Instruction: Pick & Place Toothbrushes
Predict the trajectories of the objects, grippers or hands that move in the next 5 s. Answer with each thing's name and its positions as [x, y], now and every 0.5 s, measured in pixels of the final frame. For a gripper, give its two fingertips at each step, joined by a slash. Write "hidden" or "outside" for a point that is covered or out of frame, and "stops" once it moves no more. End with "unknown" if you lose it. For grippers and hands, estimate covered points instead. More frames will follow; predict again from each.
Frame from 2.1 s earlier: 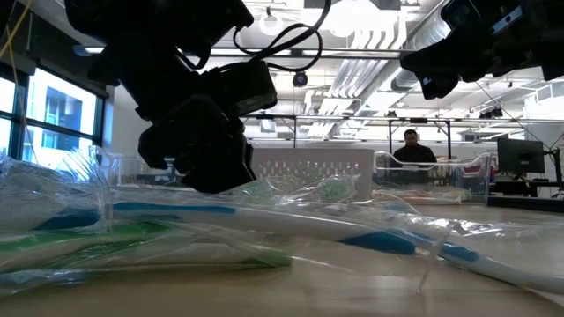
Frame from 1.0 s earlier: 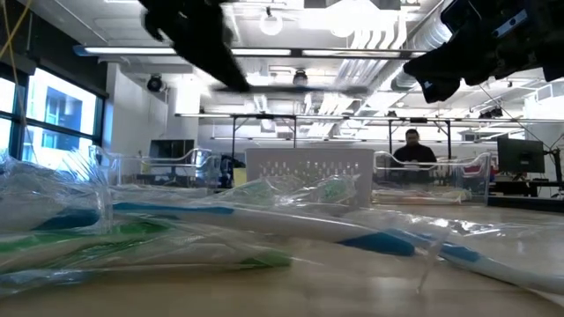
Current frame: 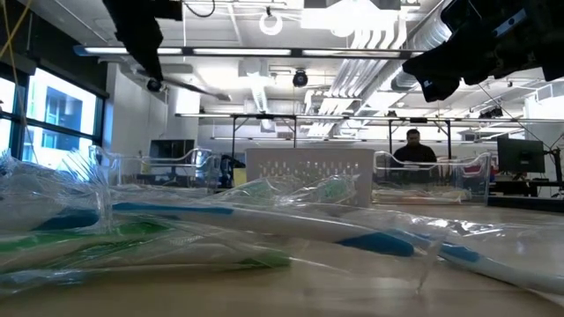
wrapped grey-blue toothbrush: [183, 85] [163, 116] [153, 140] [157, 158] [161, 176] [162, 188] stops
robot's left gripper: [161, 79]/[161, 79] [140, 95]/[141, 96] [146, 134]/[147, 134] [144, 150]/[145, 151] [143, 164]/[145, 165] [147, 157]/[152, 158] [166, 144]/[170, 143] [166, 141]/[171, 141] [194, 108]/[197, 109] [177, 35]/[173, 35] [166, 31]/[155, 34]

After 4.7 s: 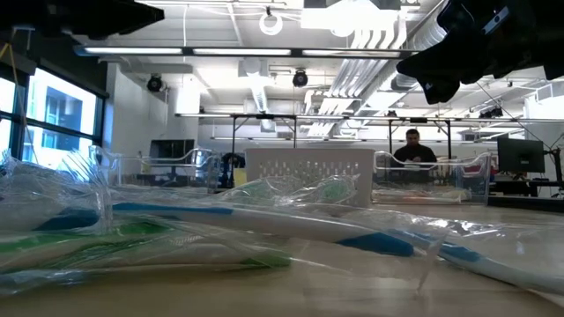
wrapped green toothbrush: [234, 197] [234, 197] [234, 197] [234, 197] [234, 197] [234, 197] [234, 197] [233, 197] [226, 197] [229, 158] [290, 67]
robot's left gripper: [165, 16]/[157, 16] [168, 39]/[157, 41] [167, 40]/[156, 42] [167, 40]/[156, 42] [167, 41]/[156, 43] stops
robot's right gripper: [399, 67]/[399, 67] [400, 61]/[400, 61] [412, 24]/[412, 24] [376, 53]/[376, 53] [354, 104]/[351, 105] [356, 155]/[334, 158] [348, 181]/[327, 182] [344, 184]/[332, 184] [333, 184]/[333, 184] [344, 139]/[344, 139] [375, 63]/[375, 64]

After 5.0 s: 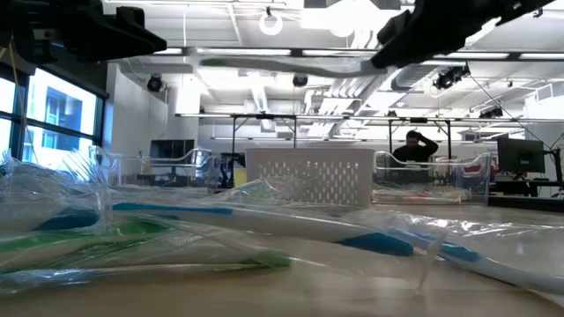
wrapped green toothbrush: [290, 67] [317, 108] [322, 140] [308, 172] [305, 179] stops
robot's left gripper: [166, 45]/[155, 47] [166, 45]/[155, 47] [166, 44]/[155, 47] [166, 45]/[155, 47] [166, 44]/[155, 46] [166, 45]/[154, 47] [166, 45]/[155, 47] [166, 45]/[155, 47] [165, 49]/[153, 50] [167, 41]/[157, 36] [183, 70]/[172, 68]
robot's right gripper: [375, 63]/[375, 64] [368, 88]/[368, 88] [364, 122]/[364, 122] [349, 120]/[351, 120] [353, 105]/[356, 106] [362, 72]/[362, 73] [362, 70]/[362, 70] [382, 23]/[381, 24] outside outside [430, 4]/[428, 5]

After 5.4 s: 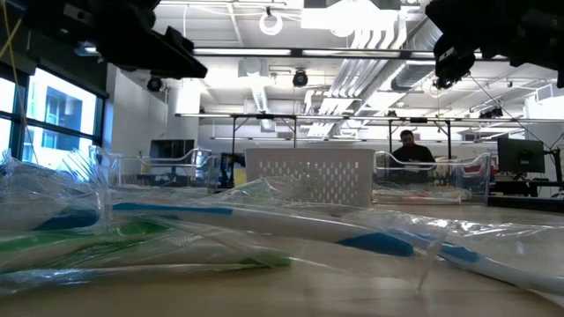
wrapped purple toothbrush: [240, 208] [240, 208] [240, 208] [240, 208] [241, 206] [251, 172] [297, 63] [284, 68] [290, 114] [293, 158] [294, 173]
wrapped blue and white toothbrush: [463, 255] [463, 255] [463, 255] [463, 255] [476, 260] [485, 262] stops
robot's left gripper: [204, 72]/[191, 68] [208, 110]/[193, 105] [188, 184]/[173, 183] [191, 224]/[177, 225] [192, 227]/[187, 228] [218, 179]/[217, 179] [275, 78]/[274, 78] [271, 76]/[271, 76] [278, 118]/[279, 118] [281, 151]/[281, 151] [280, 161]/[280, 161]
robot's right gripper: [429, 7]/[428, 9] [428, 16]/[426, 17] [427, 18]/[426, 19] [427, 21]/[425, 23] [427, 22]/[425, 23] [431, 18]/[429, 19] [433, 19]/[431, 21] [433, 16]/[431, 18] [426, 22]/[425, 23] stops

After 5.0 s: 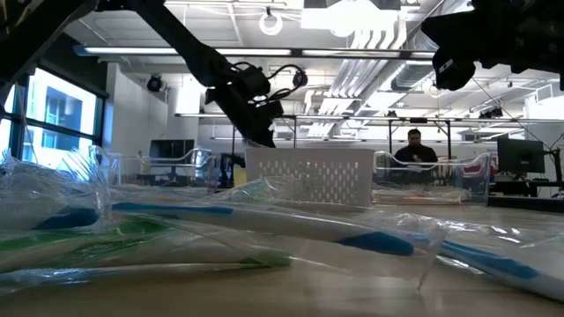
robot's left gripper: [280, 161]/[280, 161] [281, 160]/[282, 160] [281, 160]/[282, 159] [291, 154]/[293, 154] [292, 154]/[294, 154] [289, 157]/[290, 158] [299, 139]/[300, 140] [308, 99]/[307, 101] [253, 26]/[246, 30] outside outside
robot's right gripper: [425, 25]/[423, 26] [425, 26]/[423, 28] [424, 26]/[423, 28] [425, 26]/[423, 28] [424, 26]/[423, 28] [424, 26]/[423, 28] [424, 26]/[423, 28] [424, 27]/[422, 28] [421, 36]/[420, 38] [422, 36]/[421, 38] [426, 43]/[424, 44]

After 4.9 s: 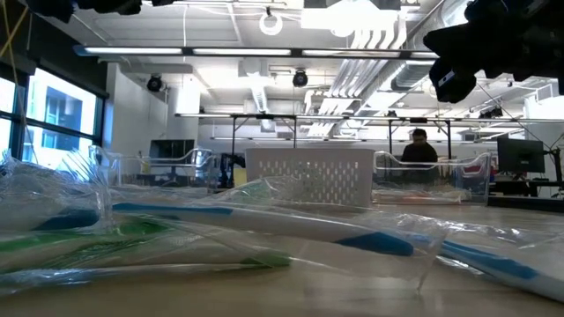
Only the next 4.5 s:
robot's left gripper: outside outside outside outside outside outside [233, 32]/[212, 24] [228, 24]/[207, 13] [250, 8]/outside [256, 1]/outside
robot's right gripper: [427, 38]/[426, 40] [420, 40]/[419, 42] [423, 25]/[421, 26] [437, 11]/[434, 13] [436, 13]/[434, 15] [436, 23]/[433, 25] [440, 22]/[438, 24] [439, 24]/[437, 26] [439, 24]/[437, 26] [432, 28]/[430, 29]

